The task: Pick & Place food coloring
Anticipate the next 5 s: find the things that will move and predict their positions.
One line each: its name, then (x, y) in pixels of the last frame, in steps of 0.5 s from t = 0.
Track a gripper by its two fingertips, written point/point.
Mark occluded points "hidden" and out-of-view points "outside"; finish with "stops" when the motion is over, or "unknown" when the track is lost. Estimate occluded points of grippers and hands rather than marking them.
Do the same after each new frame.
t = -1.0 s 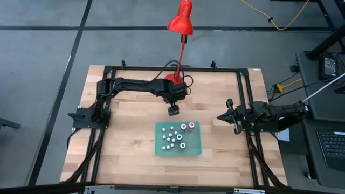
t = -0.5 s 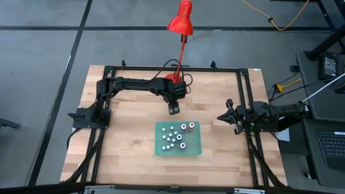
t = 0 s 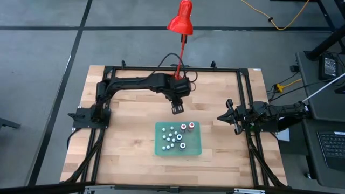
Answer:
robot's left gripper: (179, 99)/(180, 103) (189, 107)/(190, 112) (188, 131)/(189, 136) (191, 137)/(191, 142) (193, 134)/(193, 138) (193, 135)/(192, 140) (193, 134)/(192, 141) (192, 131)/(191, 139) (174, 103)/(175, 109) (145, 94)/(145, 94) (135, 97)/(135, 97)

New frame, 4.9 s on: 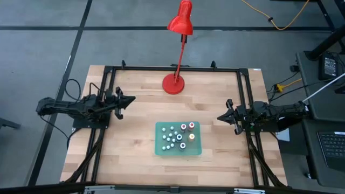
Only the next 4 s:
robot's left gripper: (136, 98)/(136, 98) (136, 108)/(136, 108) stops

